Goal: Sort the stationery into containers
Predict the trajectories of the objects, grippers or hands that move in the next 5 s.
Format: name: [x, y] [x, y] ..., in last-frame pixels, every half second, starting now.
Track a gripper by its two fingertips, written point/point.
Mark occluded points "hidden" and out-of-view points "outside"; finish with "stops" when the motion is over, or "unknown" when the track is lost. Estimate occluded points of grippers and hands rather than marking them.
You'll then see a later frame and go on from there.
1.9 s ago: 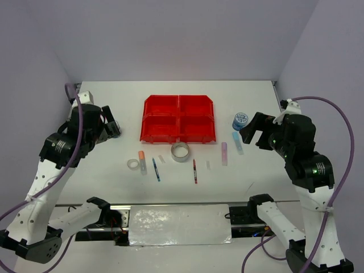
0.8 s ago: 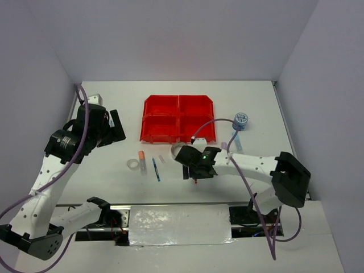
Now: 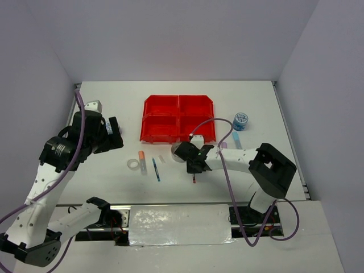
red pen: [194, 171] [201, 158] [210, 157] [214, 162] [213, 163] [210, 164] [207, 163] [203, 160] [191, 156] [187, 152] [186, 147]
clear pen cap: [162, 159] [162, 159] [162, 159] [162, 159] [162, 159] [162, 159] [163, 154] [167, 138] [176, 118] [180, 116] [181, 120]
robot's left gripper: [99, 144]/[121, 140] [130, 150]/[150, 144] [152, 158]/[165, 152] [158, 157]/[166, 153] [158, 158]/[166, 155] [157, 159]/[162, 157] [159, 159]/[161, 158] [164, 144]/[166, 143] [176, 111]/[178, 110] [180, 115]/[181, 114] [181, 119]/[182, 118]
robot's right gripper: [194, 170]/[194, 170] [199, 158]/[199, 158] [214, 157]/[214, 157] [214, 160]/[214, 160] [213, 161]/[213, 161] [210, 162]/[210, 162] [208, 161]/[208, 161] [206, 159]/[206, 159] [189, 154]/[189, 154] [186, 150]/[186, 150] [186, 144]/[186, 144]

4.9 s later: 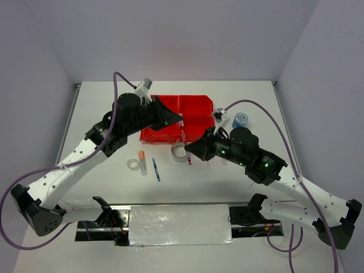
red pen: [186, 147] [186, 145] [187, 144] [186, 141] [184, 137] [184, 136] [184, 135] [183, 134] [181, 133] stops
clear pen cap: [181, 120] [182, 122] [181, 121] [181, 120] [180, 117] [179, 117] [178, 116] [177, 115] [175, 114] stops
robot's left gripper: [180, 118]/[182, 117] [181, 120]/[183, 119] [181, 120]/[182, 119] [181, 120]/[183, 119] [180, 116]/[181, 116] [178, 116]/[180, 115] [178, 115]/[180, 114] [175, 114]/[177, 113] [175, 113]/[177, 113] stops
robot's right gripper: [186, 146]/[186, 146] [186, 144]/[186, 144] [186, 143]/[186, 143] [186, 141]/[186, 141] [184, 135]/[184, 135] [183, 134]/[183, 134] [184, 133]/[184, 133] [183, 132]/[183, 132] [182, 132]/[182, 132] stops

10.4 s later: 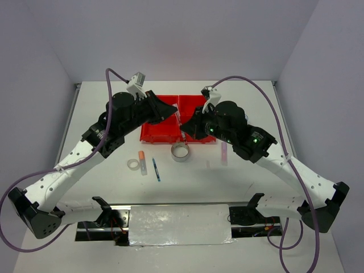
red pen: [181, 126] [181, 124] [181, 122] [183, 122] [184, 124] [184, 125] [185, 126] [186, 124] [187, 122] [190, 122] [194, 116]
clear pen cap: [176, 110] [175, 107] [175, 105] [180, 103] [181, 104] [182, 106] [183, 106] [184, 105] [184, 104] [183, 106] [191, 99]
robot's left gripper: [175, 109]/[177, 109] [175, 114]/[180, 113] [179, 112]/[180, 112] [185, 112]/[185, 112] [185, 113]/[187, 114] [178, 100]/[189, 108] [184, 96]/[192, 101] [183, 101]/[189, 104] [187, 101]/[188, 102] [185, 109]/[187, 110] [197, 108]/[199, 109]
robot's right gripper: [182, 126]/[182, 126] [181, 122]/[181, 122] [181, 122]/[181, 122] [175, 126]/[179, 123] [178, 126]/[178, 125] [178, 126]/[179, 126] [179, 128]/[180, 128] [180, 127]/[181, 126] [182, 123]/[183, 123] [186, 126]/[187, 125] [189, 118]/[190, 117]

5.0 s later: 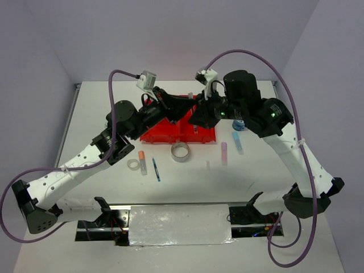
red pen: [194, 115] [194, 120] [192, 111] [186, 115] [184, 121] [188, 129] [186, 127] [182, 121] [182, 117] [188, 118] [193, 121]
clear pen cap: [191, 98] [193, 103] [194, 94] [187, 98] [183, 103] [181, 113] [178, 111] [175, 104] [175, 101] [180, 106] [185, 113]
robot's left gripper: [197, 108]/[199, 109] [193, 111]/[195, 112] [175, 98]/[186, 101] [179, 89]/[185, 96] [189, 95]/[191, 97] [186, 109]/[188, 110] [180, 108]/[182, 110] [176, 97]/[179, 99] [149, 89]/[166, 87] [125, 112]/[144, 108] [126, 130]/[145, 129]
robot's right gripper: [189, 118]/[190, 117] [186, 124]/[187, 123] [187, 112]/[188, 111] [178, 120]/[179, 119] [176, 121]/[177, 120] [183, 128]/[184, 127] [181, 129]/[182, 128] [173, 122]/[174, 121] [175, 123]/[176, 122] [192, 122]/[194, 121] [194, 123]/[195, 122]

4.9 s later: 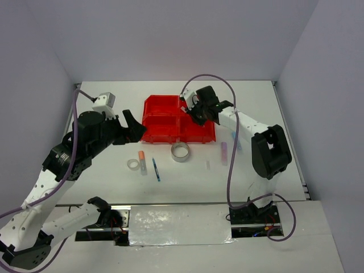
red pen: [193, 118] [192, 130] stops
clear pen cap: [184, 110] [187, 127] stops
blue pen: [156, 169] [156, 169] [156, 169] [156, 169] [156, 169] [156, 169] [156, 170] [163, 156] stops
clear pen cap: [208, 165] [208, 165] [208, 165] [208, 165] [208, 165] [208, 165] [208, 165] [208, 165] [208, 165] [208, 164] [201, 156]
robot's left gripper: [127, 128]/[146, 127] [125, 137]/[144, 135] [131, 148]/[150, 143] [143, 170]/[160, 165] [148, 168]/[162, 164] [153, 170]/[160, 168] [157, 170]/[157, 170] [164, 156]/[164, 156] [163, 159]/[163, 159] [162, 159]/[162, 159] [165, 159]/[165, 159]
robot's right gripper: [194, 121]/[195, 120] [192, 126]/[197, 120] [193, 106]/[211, 99] [209, 133]/[226, 134] [214, 140]/[233, 141] [210, 140]/[228, 140] [204, 144]/[222, 146] [203, 158]/[214, 159] [205, 163]/[213, 163] [206, 163]/[208, 163] [202, 150]/[202, 150]

